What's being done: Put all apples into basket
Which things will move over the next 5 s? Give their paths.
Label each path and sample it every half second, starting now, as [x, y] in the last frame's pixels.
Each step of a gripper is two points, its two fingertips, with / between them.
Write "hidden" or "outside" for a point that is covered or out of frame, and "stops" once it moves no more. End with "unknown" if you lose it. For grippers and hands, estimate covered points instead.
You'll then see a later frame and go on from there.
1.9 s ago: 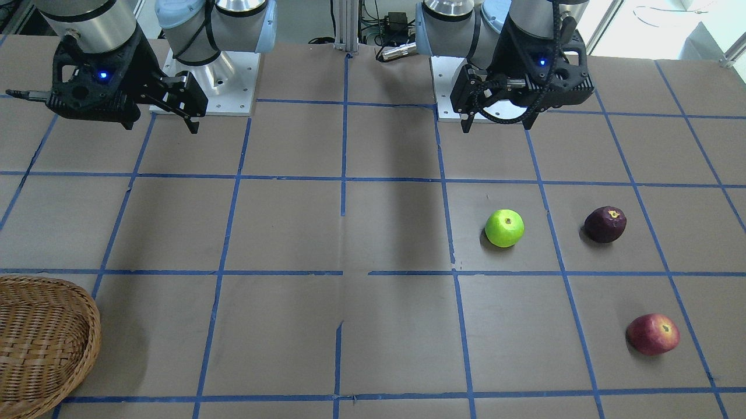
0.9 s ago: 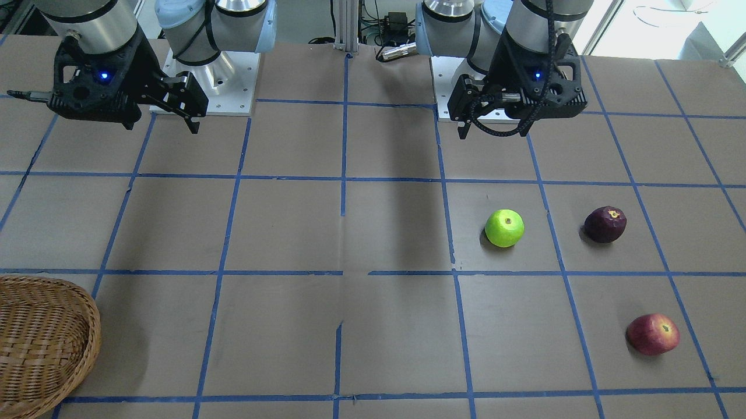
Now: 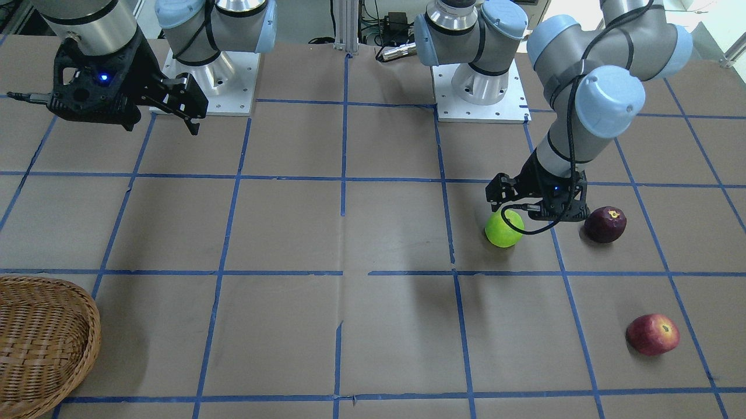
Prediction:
green apple: [505, 228] [505, 228] [475, 236] [422, 249] [369, 262] [351, 267] stops
robot's left gripper: [536, 212]/[494, 211] [523, 220]/[486, 219] [519, 226]/[485, 229] [475, 236]/[444, 244] [381, 248]/[349, 260] [364, 258]/[331, 269] [388, 244]/[344, 254] [523, 218]/[474, 217] [623, 224]/[579, 214] [628, 232]/[588, 222] [620, 228]/[581, 219]
robot's right gripper: [194, 133]/[135, 130] [194, 133]/[135, 129] [194, 132]/[135, 129] [192, 132]/[133, 128] [192, 136]/[133, 132] [201, 154]/[144, 151] [212, 171]/[157, 167] [271, 214]/[219, 208] [339, 244]/[293, 236] [360, 256]/[317, 250] [365, 260]/[323, 254]

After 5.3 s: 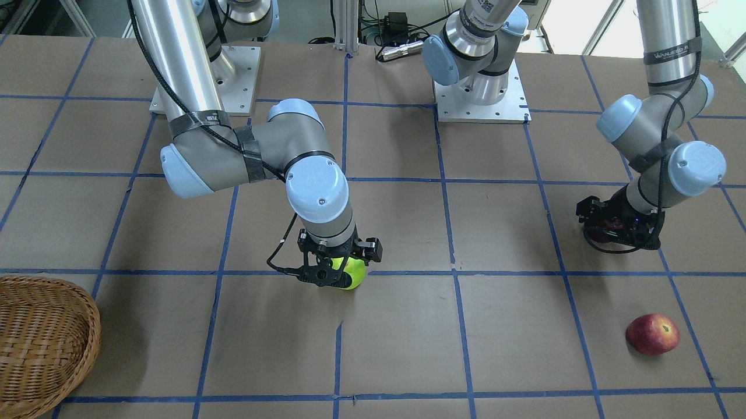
green apple: [346, 269] [347, 270] [312, 274] [276, 277] hidden hidden hidden hidden hidden hidden hidden
dark purple apple: [605, 225] hidden hidden [541, 240] hidden hidden [350, 267] stops
red apple: [653, 334] [653, 334] [653, 334] [653, 334] [653, 334] [653, 334] [653, 334] [653, 334] [653, 334] [653, 334] [642, 323]
robot's left gripper: [617, 229]/[579, 221] [614, 229]/[583, 222] [593, 237]/[560, 236] [480, 249]/[445, 257] [384, 260]/[349, 267] [365, 257]/[324, 264] [404, 255]/[362, 266] [545, 277]/[498, 286] [667, 300]/[620, 295] [686, 327]/[642, 317] [673, 337]/[631, 327]
robot's right gripper: [368, 261]/[326, 255] [366, 267]/[331, 262] [347, 268]/[309, 261] [194, 291]/[154, 276] [38, 300]/outside outside outside outside [125, 269]/[64, 266] [291, 263]/[240, 263] [353, 277]/[308, 273]

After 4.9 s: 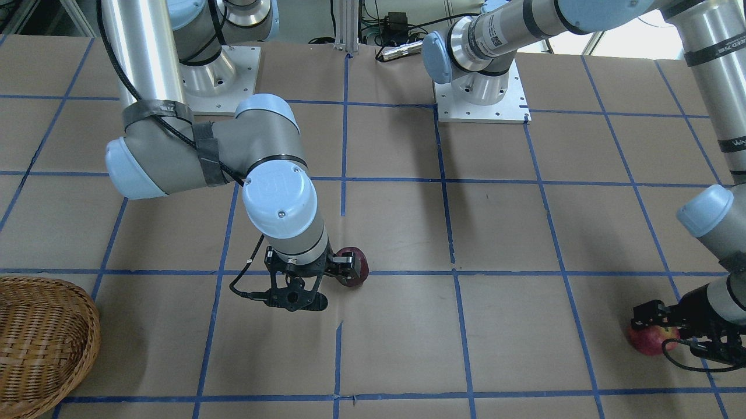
dark purple apple: [350, 267] [350, 267] [350, 267] [330, 269] [187, 286] [61, 304] [34, 319] [7, 335] stops
red apple: [653, 334] [615, 296] [578, 257] [532, 226] [439, 233] [358, 239] [353, 246] [348, 252] stops
robot's left gripper: [677, 335]/[634, 325] [668, 337]/[632, 328] [641, 280]/[608, 273] [544, 220]/[511, 220] [445, 219]/[413, 224] [371, 237]/[338, 240] [369, 249]/[330, 252] [406, 245]/[361, 248] [498, 176]/[447, 174] [519, 151]/[465, 148] [523, 145]/[469, 148]
robot's right gripper: [343, 276]/[296, 273] [366, 272]/[322, 269] [373, 270]/[331, 266] [368, 267]/[334, 263] [270, 286]/[230, 277] [75, 311]/[28, 304] [16, 340]/outside [13, 344]/outside [19, 341]/outside [54, 317]/outside [243, 279]/[189, 281]

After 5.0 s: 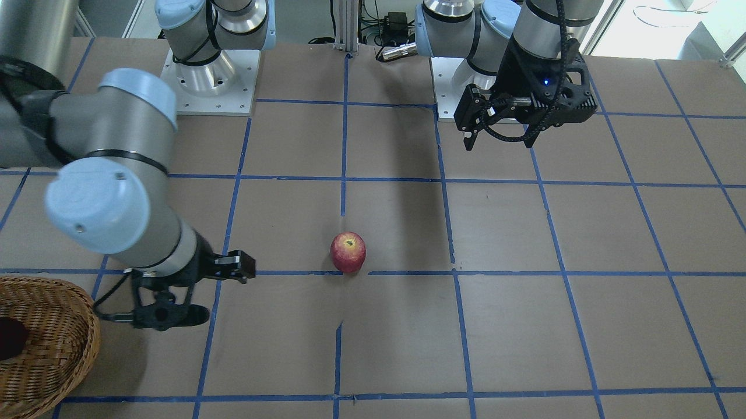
red apple: [347, 253] [347, 254] [347, 255] [347, 256] [346, 258] [234, 280] [121, 301] [53, 319] [42, 334] [33, 347] [33, 347]
robot's right gripper: [243, 279]/[189, 281] [343, 261]/[295, 259] [373, 256]/[330, 251] [369, 254]/[328, 249] [364, 257]/[328, 252] [305, 280]/[269, 272] [137, 311]/[93, 305] [63, 333]/[18, 330] [58, 342]/[14, 339] [60, 326]/[2, 324] [168, 231]/[106, 229]

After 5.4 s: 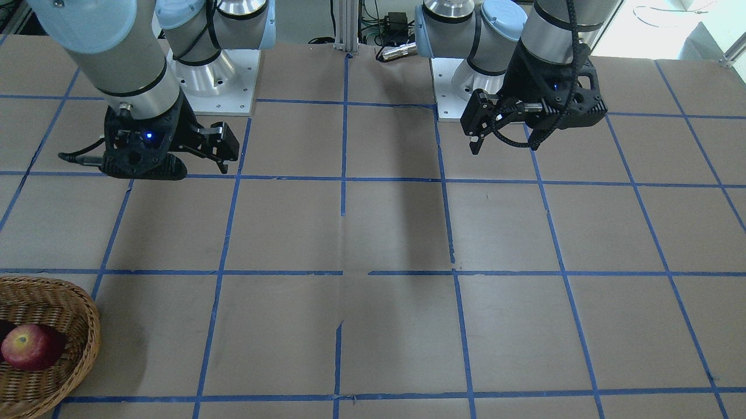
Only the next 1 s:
robot's right gripper: [224, 167]/[167, 165] [212, 147]/[156, 146] [204, 142]/[147, 141]

